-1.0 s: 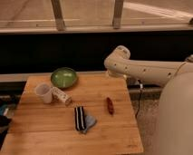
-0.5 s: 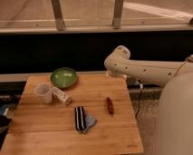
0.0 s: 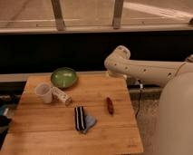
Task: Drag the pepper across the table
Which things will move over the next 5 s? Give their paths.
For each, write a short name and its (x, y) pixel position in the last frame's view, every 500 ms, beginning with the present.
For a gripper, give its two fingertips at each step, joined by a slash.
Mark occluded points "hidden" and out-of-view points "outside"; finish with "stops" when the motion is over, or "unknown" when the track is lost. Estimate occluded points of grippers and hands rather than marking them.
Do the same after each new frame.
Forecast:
dark red chili pepper: (110, 106) (110, 106) (110, 106) (110, 106) (110, 106) (110, 106) (110, 106) (110, 106) (110, 106) (110, 106) (107, 103)
robot's right gripper: (105, 79)/(122, 79) (105, 79)/(122, 79) (105, 79)/(122, 79) (106, 83)/(123, 82) (103, 90)/(120, 88) (98, 97)/(114, 95) (98, 101)/(114, 100) (100, 102)/(116, 102) (104, 103)/(116, 104) (109, 104)/(110, 104) (107, 101)/(108, 101)

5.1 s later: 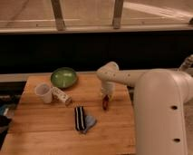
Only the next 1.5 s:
dark red chili pepper: (106, 102) (101, 99) (94, 96) (87, 94)
robot's right gripper: (105, 100)/(106, 100) (101, 97)/(102, 97) (92, 93)/(93, 93) (84, 92)/(85, 91)

